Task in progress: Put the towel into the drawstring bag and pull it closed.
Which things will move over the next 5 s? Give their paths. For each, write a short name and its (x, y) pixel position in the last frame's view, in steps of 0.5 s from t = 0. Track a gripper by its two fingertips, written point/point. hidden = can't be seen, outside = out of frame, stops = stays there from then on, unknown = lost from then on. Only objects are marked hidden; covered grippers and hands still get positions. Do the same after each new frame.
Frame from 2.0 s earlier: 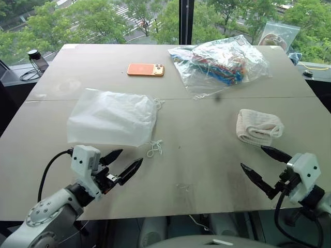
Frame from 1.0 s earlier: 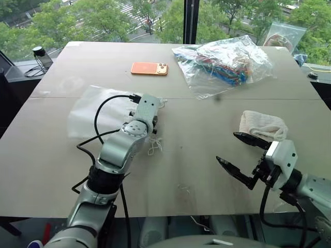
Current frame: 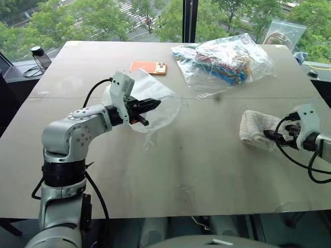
white drawstring bag: (143, 101) (144, 103) (152, 100) (146, 75) (139, 65) (136, 65) (143, 52) (143, 64) (151, 83) (158, 101) (160, 105)
folded cream towel: (262, 130) (247, 127) (199, 120) (181, 110) (176, 97) (170, 94) (176, 84) (168, 94) (167, 106) (167, 118) (167, 120)
left gripper: (160, 101)/(161, 102) (162, 102)/(162, 103) (171, 98)/(171, 99) (180, 107)/(180, 109) (186, 99)/(186, 101) (190, 94)/(191, 95) (185, 82)/(186, 84) (192, 82)/(192, 83) (184, 89)/(185, 90) (176, 96)/(177, 97) (177, 97)/(177, 99)
right gripper: (265, 130)/(263, 132) (250, 129)/(248, 130) (204, 120)/(202, 123) (183, 108)/(181, 111) (181, 97)/(180, 100) (176, 100)/(174, 103) (187, 81)/(185, 83) (183, 94)/(179, 98) (195, 99)/(186, 107) (207, 104)/(193, 116) (197, 108)/(183, 122)

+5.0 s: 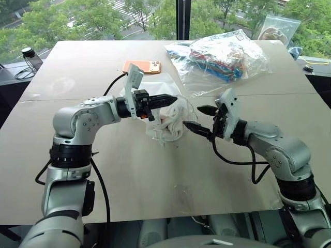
white drawstring bag: (160, 105) (160, 105) (161, 104) (163, 102) (164, 102) (164, 102) (179, 95) (185, 97) stops
folded cream towel: (167, 120) (170, 119) (175, 116) (179, 113) (180, 113) (179, 113) (183, 101) (199, 104) stops
left gripper: (177, 97)/(177, 99) (171, 101)/(173, 103) (158, 108)/(165, 114) (145, 136)/(154, 145) (170, 136)/(180, 142) (164, 132)/(165, 133) (156, 120)/(157, 122) (158, 116)/(170, 133) (185, 134)/(195, 147) (195, 129)/(202, 135) (194, 129)/(195, 130)
right gripper: (197, 108)/(183, 122) (208, 104)/(196, 112) (212, 100)/(207, 104) (212, 98)/(211, 100) (212, 98)/(210, 100) (217, 91)/(216, 94) (232, 69)/(231, 71) (231, 71)/(230, 73) stops

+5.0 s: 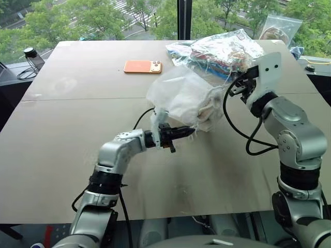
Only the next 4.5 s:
white drawstring bag: (186, 97) (184, 98) (192, 89) (195, 49) (190, 27) (195, 25) (195, 69) (195, 74) (201, 88) (201, 87)
folded cream towel: (199, 106) (197, 105) (196, 95) (191, 43) (187, 28) (195, 27) (195, 76) (195, 76) (197, 95) (197, 94)
left gripper: (194, 129)/(195, 130) (182, 125)/(182, 127) (165, 111)/(165, 112) (125, 11)/(127, 13) (99, 0)/(101, 0) (89, 0)/(93, 0) (113, 6)/(115, 6) (110, 35)/(112, 37) (130, 78)/(131, 79) (141, 124)/(157, 134)
right gripper: (233, 72)/(231, 74) (236, 72)/(235, 74) (247, 59)/(246, 61) (280, 0)/(279, 2) (292, 0)/(290, 0) outside outside (315, 43)/(313, 45) (304, 70)/(303, 72) (253, 123)/(235, 138)

